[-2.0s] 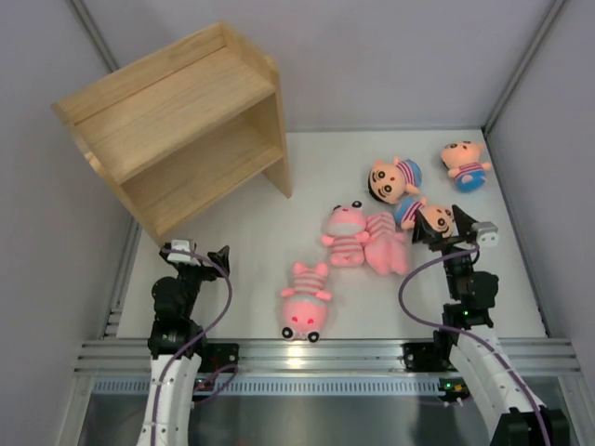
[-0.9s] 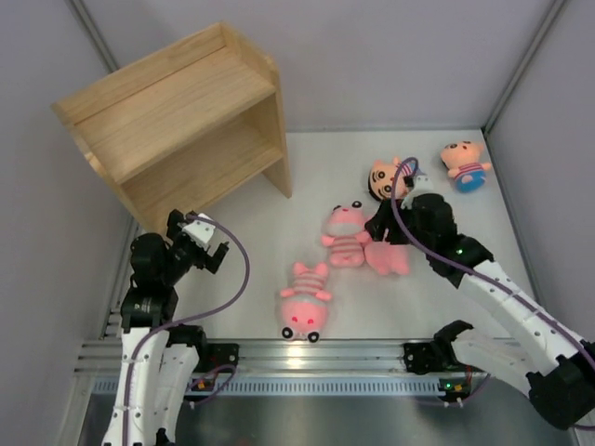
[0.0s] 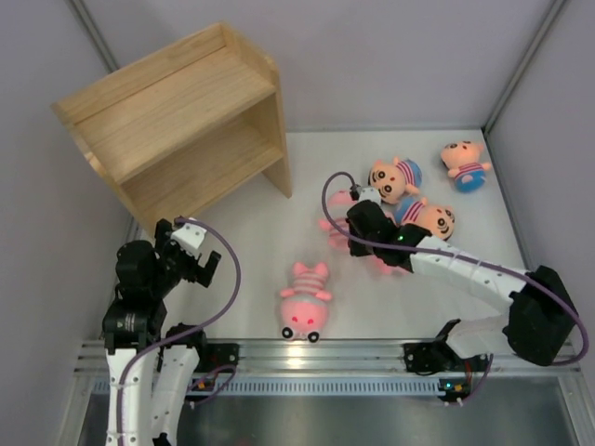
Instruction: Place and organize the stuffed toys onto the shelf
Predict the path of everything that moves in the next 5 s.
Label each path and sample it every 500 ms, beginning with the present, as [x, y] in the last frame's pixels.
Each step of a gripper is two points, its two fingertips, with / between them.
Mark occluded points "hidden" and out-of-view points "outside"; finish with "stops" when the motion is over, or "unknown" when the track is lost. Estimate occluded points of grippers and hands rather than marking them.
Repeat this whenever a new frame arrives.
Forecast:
pink striped frog plush: [342, 221] [278, 134] [258, 208] [238, 166] [228, 152] [233, 144] [239, 142] stops
pink striped frog plush: [305, 302] [305, 302] [305, 302] [305, 302] [305, 302] [305, 302] [305, 302] [305, 303] [300, 302] [263, 240] [215, 195]
robot's left gripper: [188, 235]/[219, 255] [175, 236]/[210, 257] [173, 238]/[208, 260] [171, 239]/[207, 261] [171, 241]/[206, 262] [172, 242]/[207, 264] [174, 244]/[208, 265] [174, 248]/[208, 269] [179, 252]/[211, 274] [145, 237]/[186, 254] [135, 236]/[180, 252]
robot's right gripper: [351, 243]/[352, 242] [306, 169]/[307, 168] [288, 223]/[289, 222] [264, 181]/[265, 180] [253, 171]/[255, 169] [260, 156]/[273, 150] [279, 168]/[303, 155] [293, 264]/[309, 247] [303, 285]/[304, 285] [287, 213]/[288, 213] [242, 192]/[243, 192]

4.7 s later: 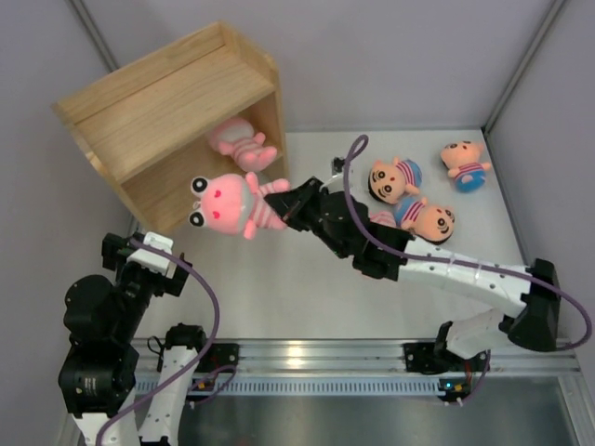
pink striped frog plush: [237, 203] [196, 188] [173, 182] [165, 183] stops
pink striped frog plush: [385, 243] [385, 243] [385, 243] [385, 243] [385, 243] [377, 244] [367, 245] [335, 234] [269, 208] [246, 219] [225, 198]
robot's left gripper: [137, 236]/[181, 253] [144, 223]/[186, 242] [154, 214]/[192, 234] [167, 209]/[200, 230] [168, 200]/[188, 213] [159, 208]/[170, 215] [152, 204]/[185, 224] [191, 217]/[220, 244] [209, 222]/[234, 263] [208, 207]/[233, 241] [213, 215]/[213, 215]
robot's right gripper: [269, 197]/[269, 197] [226, 189]/[227, 189] [189, 190]/[203, 201] [207, 190]/[223, 202] [288, 181]/[306, 187] [393, 233]/[419, 245] [379, 246]/[400, 252] [347, 234]/[348, 233] [296, 213]/[297, 212] [274, 223]/[274, 221] [276, 228]/[293, 193]

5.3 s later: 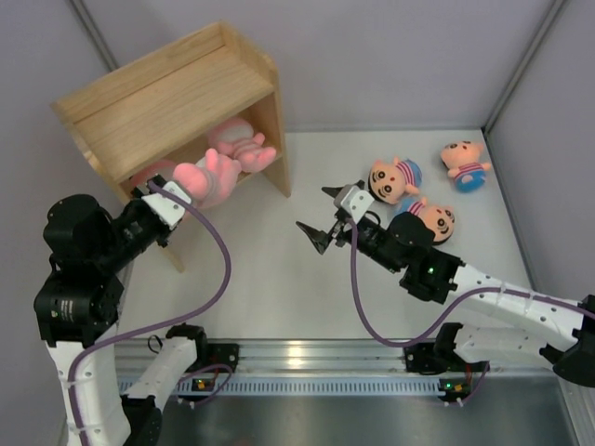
pink striped frog plush: [207, 178] [199, 171] [197, 157] stops
robot's left gripper: [188, 194]/[188, 194] [178, 193]/[178, 194] [181, 172]/[182, 172] [179, 172]/[179, 172] [181, 170]/[181, 170] [185, 174]/[185, 174] [183, 166]/[183, 166] [184, 165]/[185, 165] [184, 162]/[184, 162] [184, 159]/[184, 159] [191, 162]/[200, 176]
robot's right gripper: [297, 220]/[321, 188] [298, 222]/[323, 191] [298, 222]/[322, 192] [297, 225]/[321, 196] [291, 230]/[314, 201] [262, 221]/[284, 195] [206, 193]/[226, 180] [188, 182]/[204, 177] [179, 195]/[192, 190] [208, 203]/[229, 194] [240, 196]/[261, 190]

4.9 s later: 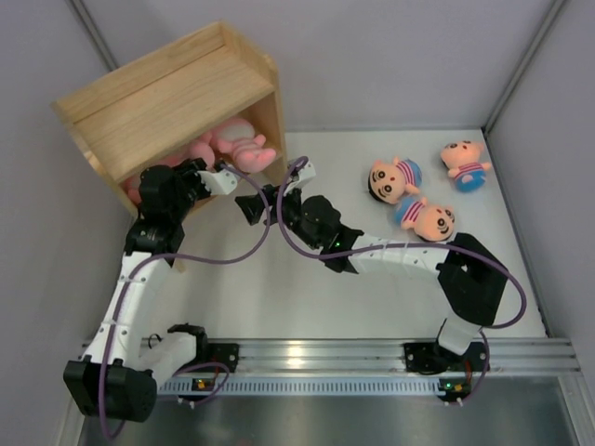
boy doll with blue shorts: [426, 219] [426, 219] [426, 219] [426, 219] [387, 223] [319, 230] [266, 245] [221, 239] [179, 166] [131, 92] [123, 105]
robot's left gripper: [190, 161]/[196, 170] [195, 161]/[215, 190] [195, 163]/[221, 195] [191, 188]/[223, 217] [199, 232]/[224, 260] [213, 252]/[229, 288] [224, 257]/[238, 298] [227, 272]/[227, 272] [183, 182]/[183, 183] [149, 104]/[149, 104] [145, 114]/[145, 115]
robot's right gripper: [237, 197]/[259, 190] [246, 191]/[269, 184] [280, 183]/[307, 178] [424, 203]/[454, 221] [435, 220]/[436, 221] [358, 213]/[359, 212] [254, 234]/[255, 233] [244, 249]/[245, 239] [283, 229]/[304, 193] [287, 230]/[310, 196] [293, 236]/[316, 202]

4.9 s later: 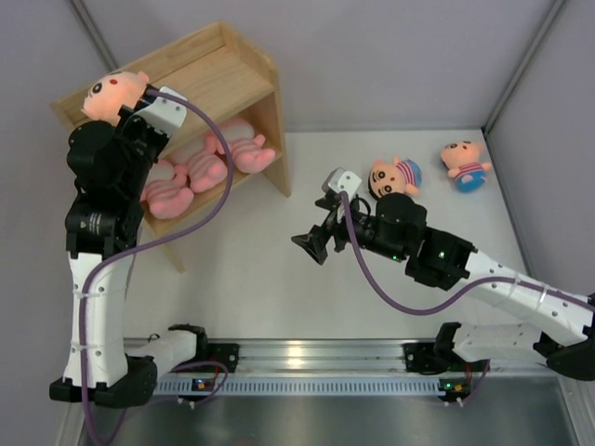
boy doll with blue shorts: [125, 104] [110, 113] [112, 116] stops
boy doll with blue shorts: [393, 180] [393, 180] [393, 180] [393, 180] [395, 183] [392, 211] [370, 216] [343, 214] [327, 211] [314, 200] [305, 210]
robot's left gripper: [146, 113]/[146, 113] [123, 120]/[146, 131] [113, 115]/[163, 138] [123, 151]/[176, 179] [169, 209]/[206, 233] [186, 229]/[213, 246] [208, 232]/[227, 250] [277, 204]/[292, 239] [296, 192]/[311, 226] [295, 202]/[295, 202] [283, 206]/[283, 206]
robot's right gripper: [293, 235]/[315, 202] [293, 239]/[315, 205] [327, 197]/[360, 184] [406, 164]/[433, 170] [395, 168]/[419, 170] [405, 202]/[407, 203] [384, 215]/[385, 216] [358, 212]/[359, 214] [342, 213]/[343, 214] [327, 205]/[340, 212] [336, 219]/[362, 189]

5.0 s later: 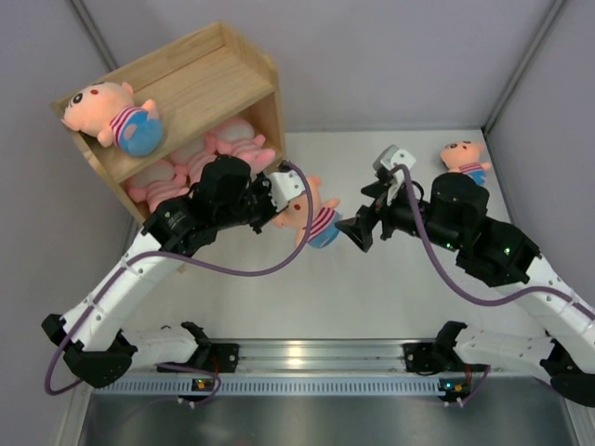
boy doll with blue shorts: [305, 212] [303, 207] [299, 200] [295, 182] [266, 150] [269, 128] [269, 111] [272, 113] [250, 91] [187, 73] [165, 81]
robot's left gripper: [283, 206]/[283, 206] [280, 203]/[280, 203] [279, 190]/[279, 190] [258, 160]/[280, 194] [236, 140]/[259, 184] [244, 141]/[264, 185] [256, 131]/[272, 174] [265, 143]/[267, 147] [252, 112]/[252, 112] [196, 89]/[196, 89] [167, 97]/[167, 97]
robot's right gripper: [336, 221]/[360, 190] [334, 253]/[343, 214] [327, 225]/[328, 220] [326, 214]/[327, 211] [302, 168]/[303, 166] [299, 159]/[300, 157] [285, 152]/[287, 150] [280, 160]/[281, 158] [274, 163]/[296, 129] [292, 156]/[316, 126] [301, 161]/[325, 132]

